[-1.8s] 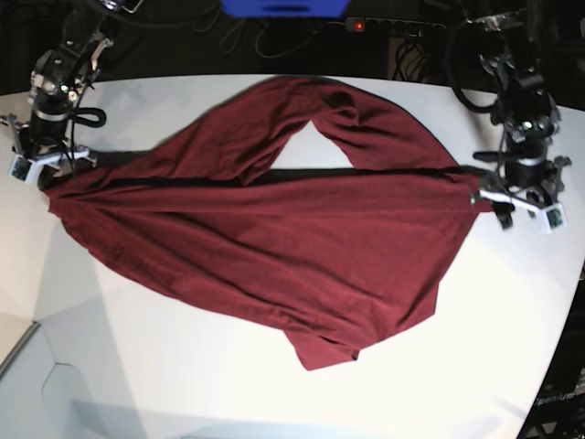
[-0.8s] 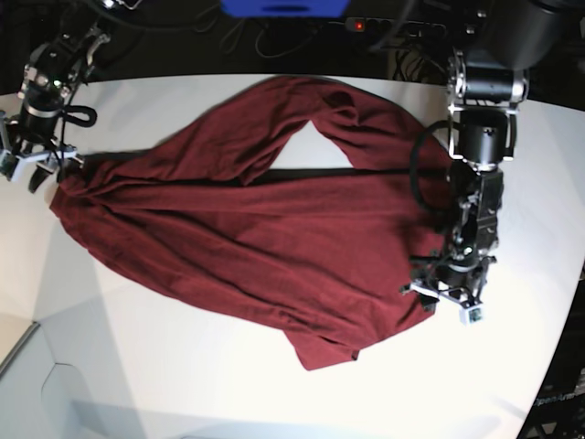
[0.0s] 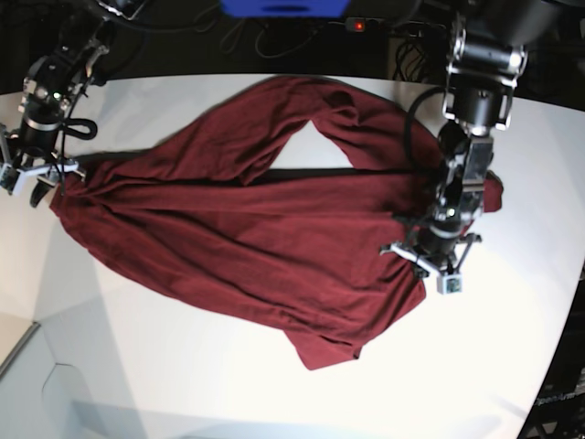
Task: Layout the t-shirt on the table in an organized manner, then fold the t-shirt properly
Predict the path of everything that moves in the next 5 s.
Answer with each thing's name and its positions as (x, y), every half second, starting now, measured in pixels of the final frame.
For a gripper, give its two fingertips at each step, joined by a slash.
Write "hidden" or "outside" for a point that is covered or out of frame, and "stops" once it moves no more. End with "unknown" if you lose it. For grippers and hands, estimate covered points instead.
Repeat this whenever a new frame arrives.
dark red long-sleeved t-shirt: (281, 219) (279, 215) (278, 212) (277, 209) (277, 209) (277, 209) (277, 209) (278, 209) (287, 218) (302, 225) (317, 231)
robot's left gripper: (416, 280)/(415, 280) (435, 263)/(433, 263) (346, 159)/(345, 159) (355, 175)/(331, 155) (380, 277)/(354, 275) (372, 290)/(346, 287) (373, 279)/(353, 277) (371, 308)/(369, 308) (446, 358)/(444, 358) (470, 365)/(468, 365) (502, 360)/(470, 367)
robot's right gripper: (34, 206)/(14, 195) (33, 205)/(13, 194) (39, 207)/(18, 196) (39, 208)/(18, 197) (50, 209)/(29, 199) (53, 208)/(32, 198) (55, 206)/(34, 197) (56, 204)/(35, 194) (55, 208)/(35, 198) (62, 208)/(41, 199) (82, 211)/(60, 204)

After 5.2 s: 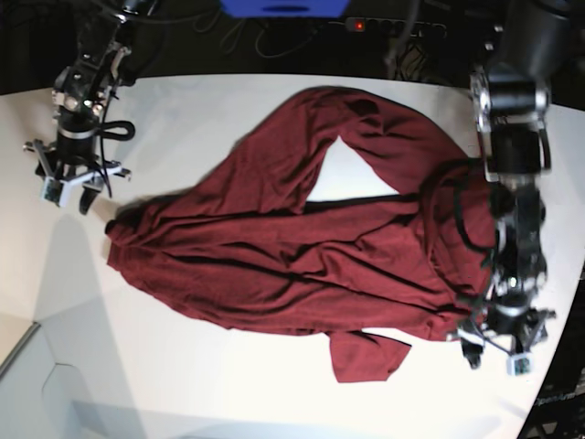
dark red long-sleeved t-shirt: (324, 234) (324, 234) (324, 234) (327, 235) (334, 235) (340, 232) (341, 231) (341, 230) (341, 230) (328, 231) (308, 233)
robot's left gripper: (509, 357)/(475, 364) (475, 224)/(441, 230) (444, 225)/(409, 227) (426, 231)/(423, 231) (502, 253)/(499, 254) (518, 222)/(489, 232) (543, 199)/(516, 212) (548, 196)/(521, 208) (538, 183)/(512, 195) (538, 190)/(512, 203) (483, 190)/(454, 198)
robot's right gripper: (83, 213)/(61, 206) (83, 212)/(61, 204) (83, 211)/(61, 204) (82, 209)/(60, 202) (82, 209)/(60, 202) (129, 225)/(105, 222) (145, 232)/(120, 229) (179, 235)/(150, 235) (170, 245)/(165, 245) (91, 250)/(91, 250) (84, 231)/(83, 231)

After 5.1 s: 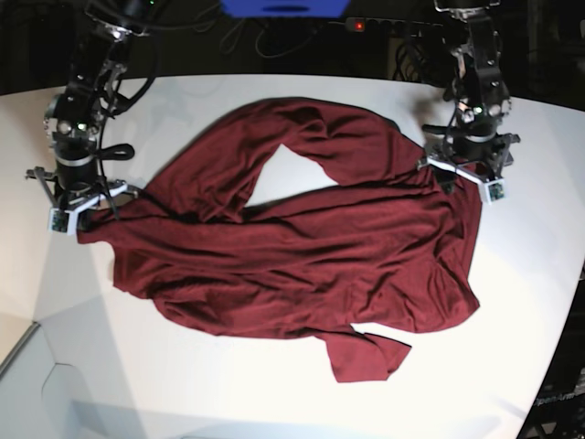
dark red long-sleeved t-shirt: (303, 233) (304, 233) (305, 232) (305, 234) (303, 240) (301, 240) (299, 240) (296, 232) (292, 219) (294, 209) (294, 207)
robot's left gripper: (477, 187)/(447, 195) (483, 169)/(452, 176) (475, 166)/(458, 170) (525, 220)/(523, 221) (553, 308)/(552, 309) (547, 260)/(545, 260) (537, 197)/(535, 197) (529, 167)/(528, 167) (538, 157)/(537, 157) (537, 147)/(536, 148) (554, 138)/(523, 152)
robot's right gripper: (85, 229)/(84, 229) (87, 228)/(87, 227) (88, 228)/(87, 228) (86, 232)/(85, 231) (59, 296)/(58, 296) (61, 288)/(60, 288) (47, 244)/(46, 244) (57, 194)/(57, 194) (54, 175)/(53, 175) (68, 150)/(67, 150) (69, 150)/(68, 150)

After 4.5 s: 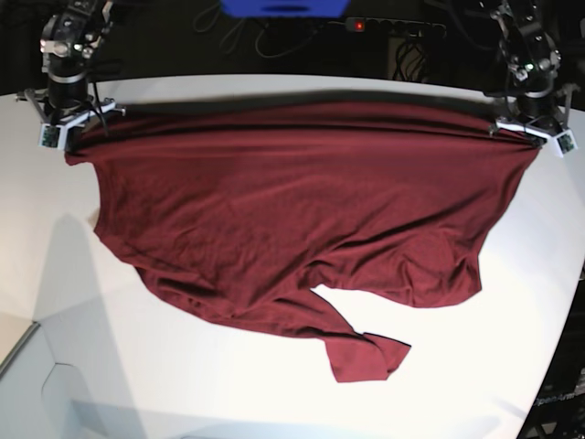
robot's left gripper: (537, 147)/(536, 148) (554, 138)/(523, 152) (581, 184)/(549, 200) (535, 298)/(505, 314) (481, 276)/(451, 289) (475, 275)/(449, 286) (477, 310)/(475, 311) (492, 302)/(489, 303) (504, 272)/(502, 273) (503, 267)/(501, 268) (503, 267)/(501, 268)
robot's right gripper: (68, 150)/(67, 150) (69, 150)/(68, 150) (88, 148)/(83, 147) (51, 152)/(29, 144) (44, 171)/(22, 162) (44, 176)/(22, 167) (42, 176)/(20, 167) (27, 216)/(5, 206) (124, 280)/(95, 279) (155, 262)/(127, 265) (132, 252)/(130, 252)

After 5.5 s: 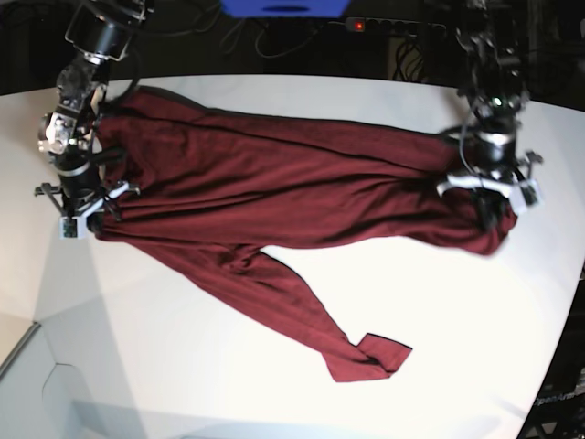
dark red long-sleeved t-shirt: (285, 199) (285, 194) (285, 194) (286, 194) (286, 194) (287, 194) (287, 194) (287, 194) (287, 194) (288, 194) (297, 200)
robot's left gripper: (478, 225)/(476, 225) (439, 151)/(418, 148) (454, 166)/(427, 161) (405, 142)/(379, 135) (476, 156)/(451, 153) (481, 172)/(456, 172) (417, 164)/(391, 160) (414, 159)/(388, 153) (407, 158)/(396, 156) (431, 184)/(430, 183) (549, 251)/(549, 252)
robot's right gripper: (101, 234)/(99, 234) (105, 238)/(104, 238) (108, 237)/(106, 237) (112, 237)/(110, 236) (112, 236)/(110, 236) (116, 236)/(114, 236) (116, 235)/(114, 235) (115, 235)/(114, 235) (115, 236)/(113, 236) (115, 236)/(113, 236) (114, 243)/(112, 243)

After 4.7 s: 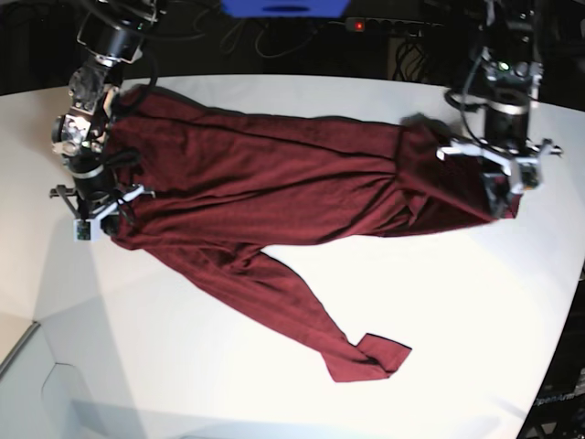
dark red long-sleeved t-shirt: (288, 195) (303, 203) stops
robot's left gripper: (500, 220)/(499, 220) (543, 275)/(542, 275) (500, 327)/(499, 327) (490, 313)/(460, 318) (513, 259)/(481, 268) (499, 248)/(466, 258) (494, 256)/(473, 262) (483, 256)/(462, 261) (483, 256)/(462, 261) (483, 254)/(462, 259) (476, 254)/(473, 255)

